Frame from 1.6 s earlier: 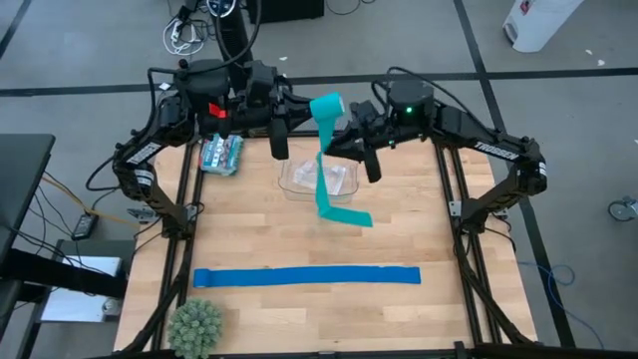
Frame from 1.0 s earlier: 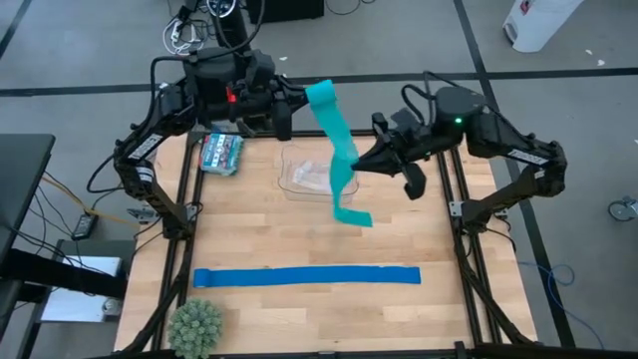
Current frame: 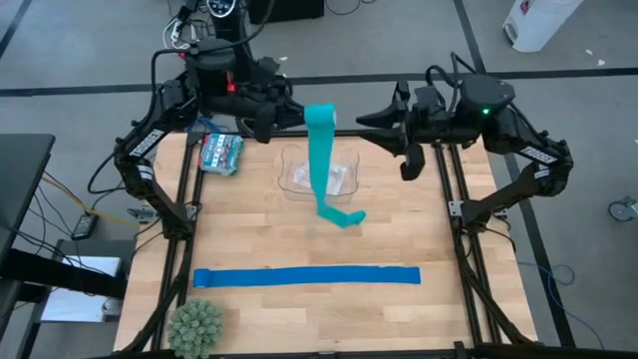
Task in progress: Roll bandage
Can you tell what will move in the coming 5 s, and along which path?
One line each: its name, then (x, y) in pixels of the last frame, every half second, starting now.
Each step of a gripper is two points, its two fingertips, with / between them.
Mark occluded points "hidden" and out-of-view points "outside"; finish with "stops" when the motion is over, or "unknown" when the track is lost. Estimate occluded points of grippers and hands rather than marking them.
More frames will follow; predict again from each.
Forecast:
teal bandage: (322, 162) (324, 169) (326, 174) (326, 172) (333, 162) (336, 156) (337, 147) (338, 148) (338, 148) (343, 130) (344, 126)
robot's left gripper: (318, 118)/(318, 119) (328, 133)/(328, 133) (330, 134)/(330, 135) (329, 117)/(329, 123) (323, 108)/(321, 117) (326, 116)/(325, 125) (330, 120)/(330, 129) (331, 128)/(331, 129) (329, 143)/(329, 143) stops
robot's right gripper: (357, 133)/(356, 122) (343, 134)/(345, 115) (335, 134)/(336, 122) (337, 126)/(337, 126) (348, 116)/(348, 116) (352, 101)/(352, 101) (353, 91)/(353, 91) (355, 88)/(355, 88) (365, 78)/(365, 78) (385, 52)/(385, 52) (402, 37)/(402, 37)

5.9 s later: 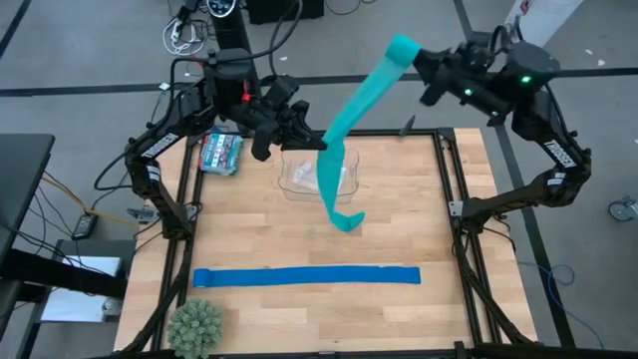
teal bandage: (345, 128) (345, 131) (351, 135) (369, 146) (359, 155) (349, 164) (344, 166) (342, 161) stops
robot's left gripper: (326, 149)/(326, 149) (327, 150)/(327, 150) (327, 149)/(327, 150) (335, 136)/(333, 144) (337, 127)/(336, 137) (337, 129)/(335, 139) (336, 132)/(336, 133) (330, 123)/(330, 123) stops
robot's right gripper: (407, 49)/(407, 49) (407, 55)/(407, 55) (396, 73)/(396, 73) (383, 93)/(383, 93) (358, 131)/(358, 131) (347, 135)/(347, 135) (346, 132)/(346, 131) (367, 127)/(366, 123) (353, 146)/(352, 140) (352, 149)/(351, 143) (337, 159)/(337, 153)

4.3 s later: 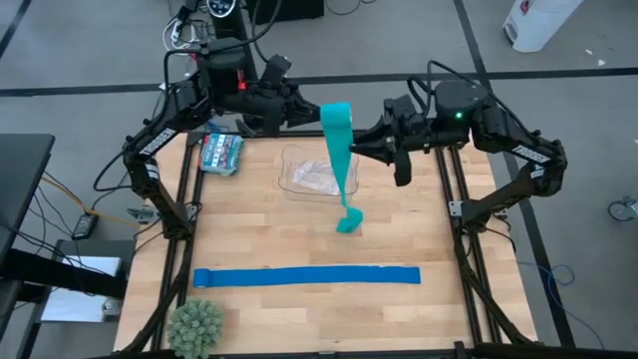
teal bandage: (339, 156) (339, 158) (341, 159) (343, 160) (345, 161) (347, 162) (349, 161) (347, 167) (345, 166) (342, 162) (329, 174)
robot's left gripper: (329, 116)/(329, 116) (328, 119)/(328, 120) (328, 119)/(328, 119) (328, 125)/(328, 125) (333, 146)/(333, 146) (339, 155)/(340, 155) (340, 145)/(340, 145) (341, 133)/(341, 134) (341, 132)/(341, 132) (335, 123)/(335, 124) (325, 129)/(326, 129)
robot's right gripper: (351, 149)/(350, 143) (348, 151)/(347, 145) (332, 169)/(332, 168) (339, 137)/(339, 137) (339, 121)/(339, 121) (340, 119)/(340, 119) (345, 117)/(345, 117) (343, 129)/(343, 125) (343, 142)/(342, 124) (360, 145)/(361, 124) (369, 153)/(372, 134)

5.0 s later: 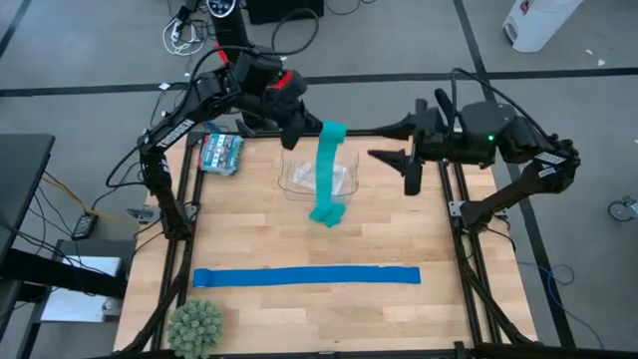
teal bandage: (328, 175) (326, 183) (328, 182) (331, 181) (335, 181) (344, 184) (333, 182) (327, 179) (322, 181) (321, 178) (323, 173)
robot's left gripper: (324, 132)/(325, 132) (323, 149)/(323, 150) (325, 149)/(325, 150) (328, 145)/(328, 146) (322, 127)/(322, 134) (317, 121)/(317, 133) (317, 130)/(317, 145) (316, 128)/(317, 143) (316, 134)/(316, 143) (314, 134)/(314, 136) (316, 128)/(316, 129)
robot's right gripper: (368, 150)/(372, 132) (350, 158)/(352, 144) (345, 156)/(347, 142) (338, 150)/(339, 144) (351, 152)/(351, 152) (355, 156)/(355, 156) (340, 152)/(340, 152) (330, 149)/(330, 149) (324, 149)/(324, 149) (334, 131)/(333, 130) (341, 130)/(341, 124)

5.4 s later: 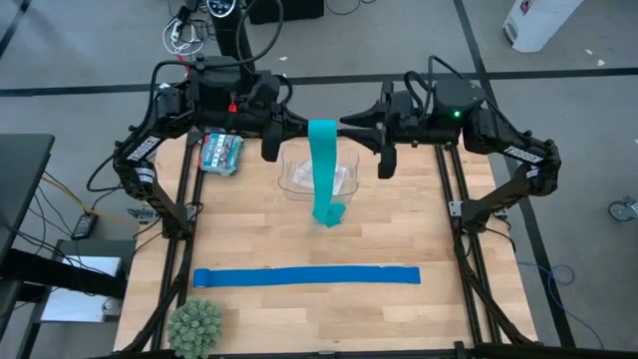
teal bandage: (324, 170) (326, 167) (328, 165) (330, 162) (331, 161) (334, 166) (333, 163) (333, 171) (334, 179) stops
robot's left gripper: (316, 128)/(316, 128) (316, 129)/(316, 129) (318, 124)/(318, 124) (319, 117)/(319, 117) (320, 117)/(320, 117) (326, 122)/(327, 122) (327, 118)/(328, 118) (326, 130)/(326, 130) (329, 145)/(329, 145) (328, 139)/(328, 139) (328, 138)/(329, 138)
robot's right gripper: (341, 130)/(341, 121) (340, 130)/(341, 120) (348, 139)/(348, 127) (340, 149)/(339, 137) (336, 157)/(336, 157) (338, 172)/(338, 172) (336, 149)/(336, 148) (350, 161)/(349, 148) (352, 139)/(353, 123) stops

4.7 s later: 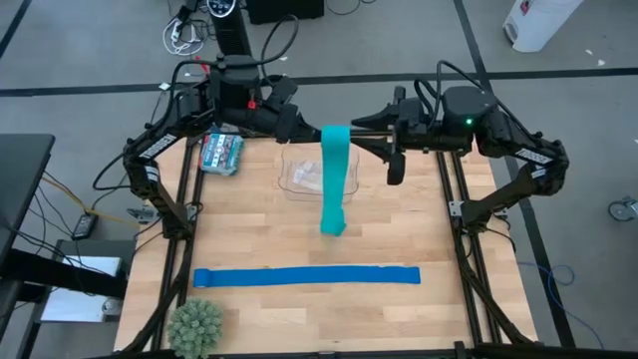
teal bandage: (334, 177) (334, 177) (334, 177) (334, 171) (345, 163) (345, 162) (344, 162) (341, 163) (335, 165) (331, 165) (330, 164)
robot's left gripper: (328, 139)/(328, 139) (328, 139)/(329, 139) (328, 138)/(329, 138) (327, 116)/(328, 118) (328, 111)/(325, 117) (320, 112)/(318, 120) (312, 122)/(313, 133) (309, 106)/(312, 118) stops
robot's right gripper: (351, 139)/(352, 124) (343, 137)/(345, 122) (337, 133)/(338, 127) (344, 128)/(344, 128) (357, 116)/(357, 116) (358, 118)/(358, 118) (366, 101)/(366, 101) (338, 121)/(338, 121) (331, 122)/(331, 122) (332, 116)/(332, 116) (322, 117)/(322, 117)

